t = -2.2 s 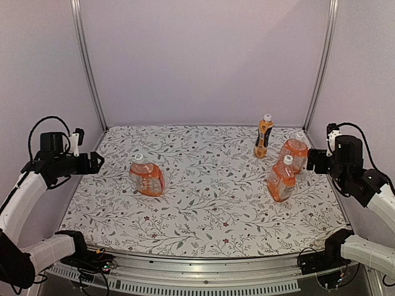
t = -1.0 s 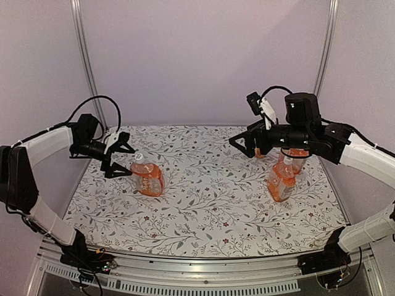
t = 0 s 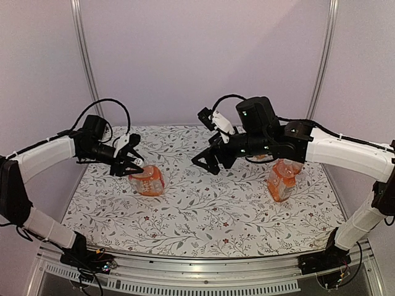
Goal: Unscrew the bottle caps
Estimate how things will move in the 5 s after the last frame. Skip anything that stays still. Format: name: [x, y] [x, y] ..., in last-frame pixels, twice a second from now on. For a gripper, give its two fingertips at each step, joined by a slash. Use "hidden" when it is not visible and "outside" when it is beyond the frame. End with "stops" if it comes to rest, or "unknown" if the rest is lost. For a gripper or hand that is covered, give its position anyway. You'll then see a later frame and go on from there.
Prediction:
clear bottle with orange label: [146, 179] [149, 196] [153, 215] [155, 215] [160, 216] [164, 208] [158, 196] [152, 187] [147, 176] [144, 175] [143, 179]
white bottle cap: [138, 162] [146, 201] [157, 242] [159, 243] [163, 244] [170, 237] [166, 228] [161, 217] [156, 181] [151, 156] [148, 151]
robot's left gripper: [142, 160]/[142, 170] [141, 166]/[141, 182] [134, 180]/[132, 199] [132, 201]/[126, 221] [141, 216]/[136, 232] [133, 191]/[127, 214] [136, 177]/[125, 205] [148, 175]/[143, 192] [141, 167]/[141, 180] [140, 179]/[139, 192] [140, 182]/[139, 195]
robot's right gripper: [192, 162]/[208, 144] [166, 178]/[179, 157] [161, 189]/[178, 175] [164, 203]/[179, 201] [167, 210]/[171, 210] [175, 204]/[177, 204] [166, 185]/[169, 186] [160, 182]/[162, 183] [161, 158]/[175, 160] [178, 175]/[184, 149] [151, 193]/[153, 165]

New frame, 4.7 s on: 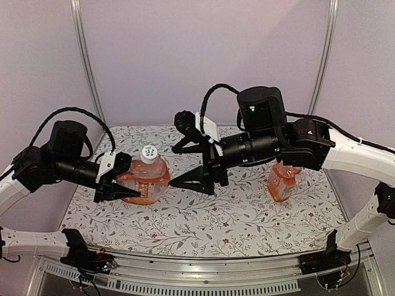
clear bottle with orange label: [144, 179] [142, 179] [139, 175] [143, 164] [147, 152] [142, 142] [143, 140] [144, 144] [146, 171] [148, 175] [150, 158]
white bottle cap: [149, 153] [148, 150] [150, 142] [163, 126] [168, 117] [168, 124] [170, 129] [172, 132] [176, 155] [180, 162] [178, 145]
robot's left gripper: [140, 181]/[139, 194] [141, 181]/[139, 194] [141, 172]/[137, 199] [139, 155]/[138, 174] [137, 150]/[138, 164] [128, 131]/[132, 146] [130, 136]/[133, 150] [132, 137]/[135, 151] [138, 168]/[137, 183] [140, 172]/[139, 187] [139, 155]/[141, 169]
robot's right gripper: [170, 185]/[172, 153] [148, 188]/[150, 167] [147, 180]/[148, 169] [155, 161]/[157, 154] [163, 158]/[174, 138] [175, 109]/[193, 109] [170, 131]/[181, 131] [172, 131]/[178, 131] [177, 163]/[179, 154] [182, 171]/[180, 156] [176, 149]/[195, 123]

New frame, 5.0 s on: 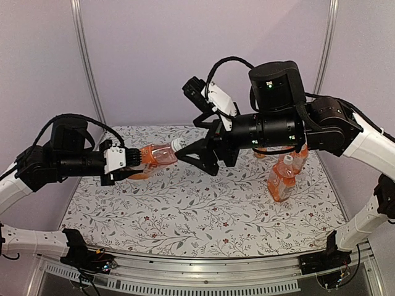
clear bottle with orange label: [150, 158] [147, 151] [147, 152] [144, 185] [145, 174] [147, 162] [147, 158] [146, 187] [146, 191] [145, 192] [148, 177]
white bottle cap: [178, 145] [174, 138] [174, 141] [174, 176] [174, 163] [174, 150] [174, 146] [176, 181] hidden hidden [176, 159]
robot's left gripper: [139, 156]/[141, 170] [136, 147]/[138, 160] [136, 148]/[138, 162] [137, 183]/[134, 197] [137, 173]/[136, 188] [138, 156]/[139, 170] [137, 156]/[139, 169] [138, 182]/[135, 196] [137, 187]/[133, 201] [136, 188]/[133, 202] [138, 178]/[136, 192]
robot's right gripper: [177, 154]/[194, 124] [169, 133]/[188, 133] [171, 142]/[176, 142] [173, 185]/[173, 174] [172, 184]/[179, 139] [172, 137]/[191, 137] [173, 146]/[178, 146] [174, 184]/[176, 175] [176, 189]/[173, 179] [176, 193]/[173, 177] [177, 198]/[177, 152]

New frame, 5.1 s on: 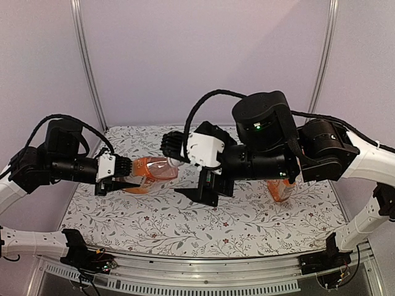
clear bottle with orange label: [149, 173] [147, 162] [147, 162] [143, 200] [144, 192] [135, 164] [133, 167] [132, 181] [131, 191] [139, 184] [207, 134]
white bottle cap: [176, 159] [174, 148] [173, 148] [199, 193] hidden hidden hidden [208, 218] stops
robot's left gripper: [139, 170]/[138, 184] [139, 160]/[140, 174] [138, 161]/[139, 174] [134, 192]/[131, 205] [133, 190]/[131, 203] [126, 164]/[129, 177] [123, 167]/[126, 179] [124, 186]/[122, 200] [123, 191]/[120, 204] [124, 180]/[120, 210] [107, 165]/[122, 177]
robot's right gripper: [176, 189]/[184, 144] [170, 141]/[193, 134] [172, 148]/[178, 147] [194, 197]/[194, 187] [207, 179]/[208, 170] [209, 215]/[213, 211] [201, 224]/[217, 210] [171, 191]/[177, 166] [140, 177]/[141, 159] [140, 167]/[142, 160] [201, 116]/[208, 113]

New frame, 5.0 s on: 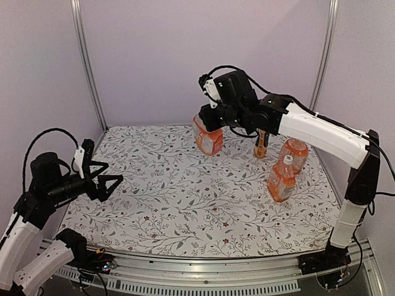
clear bottle with orange label: [208, 134] [214, 146] stops
clear bottle with orange label: [281, 181] [281, 181] [281, 181] [281, 181] [281, 181] [281, 181] [281, 181] [281, 181] [272, 182] [184, 183] [139, 196]
robot's left gripper: [107, 165]/[122, 177] [86, 163]/[104, 162] [84, 162]/[103, 160] [84, 162]/[103, 160] [87, 159]/[106, 161] [92, 153]/[110, 156] [92, 152]/[110, 156] [93, 152]/[111, 157] [96, 151]/[112, 159] [121, 155]/[120, 185] [129, 177]/[124, 199]
robot's right gripper: [201, 116]/[208, 113] [211, 128]/[217, 128] [211, 125]/[220, 127] [204, 124]/[224, 125] [220, 116]/[245, 111] [284, 157]/[305, 152] [282, 159]/[296, 157] [283, 160]/[291, 159] [281, 162]/[285, 161] [196, 155]/[199, 150] [150, 170]/[153, 164]

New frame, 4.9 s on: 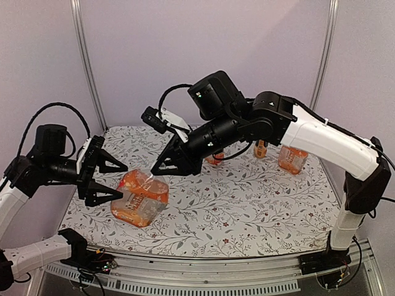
clear bottle with orange label: [140, 197] [135, 192] [128, 169] [123, 153] [122, 153] [122, 154] [125, 162] [125, 192] [127, 191] [126, 175] [126, 168]
robot's left gripper: [127, 169]/[122, 195] [128, 185]/[126, 196] [123, 165]/[125, 175] [117, 146]/[120, 157] [116, 145]/[119, 156] [116, 147]/[120, 158] [117, 151]/[121, 161] [123, 191]/[121, 203] [123, 190]/[122, 203] [121, 164]/[124, 175] [121, 162]/[124, 173]
robot's right gripper: [154, 171]/[157, 165] [148, 167]/[151, 161] [152, 153]/[170, 143] [148, 145]/[163, 146] [147, 146]/[156, 148] [147, 142]/[156, 145] [149, 150]/[155, 151] [155, 198]/[156, 187] [161, 199]/[159, 159] [158, 145]/[177, 136] [151, 158]/[156, 158]

